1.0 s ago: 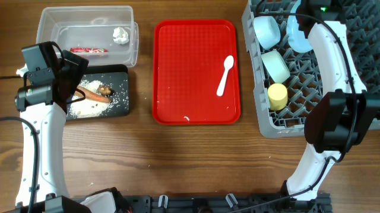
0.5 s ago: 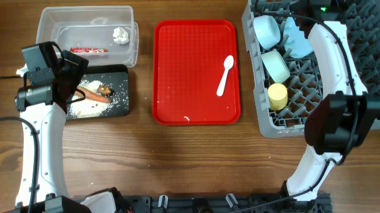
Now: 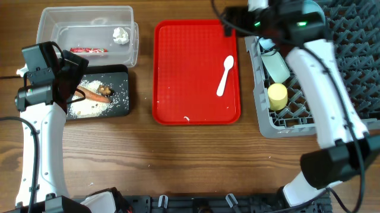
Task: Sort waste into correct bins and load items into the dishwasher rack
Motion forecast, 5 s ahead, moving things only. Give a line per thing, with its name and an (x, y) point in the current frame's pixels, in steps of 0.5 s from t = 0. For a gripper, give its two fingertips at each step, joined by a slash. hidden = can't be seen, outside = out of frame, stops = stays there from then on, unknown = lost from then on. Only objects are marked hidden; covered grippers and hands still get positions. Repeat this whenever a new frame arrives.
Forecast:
white plastic spoon: (225, 75) (225, 75) (225, 74) (224, 73) (220, 70) (222, 53) (248, 45) (310, 73) (305, 97) (299, 101) (299, 101)
robot's right gripper: (215, 25)/(245, 23) (212, 66)/(225, 70) (219, 74)/(229, 77) (219, 68)/(225, 70) (218, 67)/(221, 68) (216, 58)/(217, 58) (242, 39)/(243, 39) (341, 67)/(342, 67) (323, 77)/(330, 90) (330, 49)/(361, 70) (333, 98)/(375, 114)

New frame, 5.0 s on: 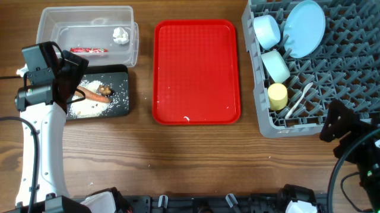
robot's left gripper: (67, 90)/(79, 61) (67, 90)/(80, 61) (67, 90)/(80, 61) (67, 90)/(80, 61) (67, 90)/(80, 61) (72, 66)/(97, 48) (90, 103)/(121, 100) (94, 112)/(125, 109) stops
robot's right gripper: (333, 98)/(375, 114) (297, 89)/(332, 93) (278, 105)/(307, 108) (272, 107)/(297, 109) stops

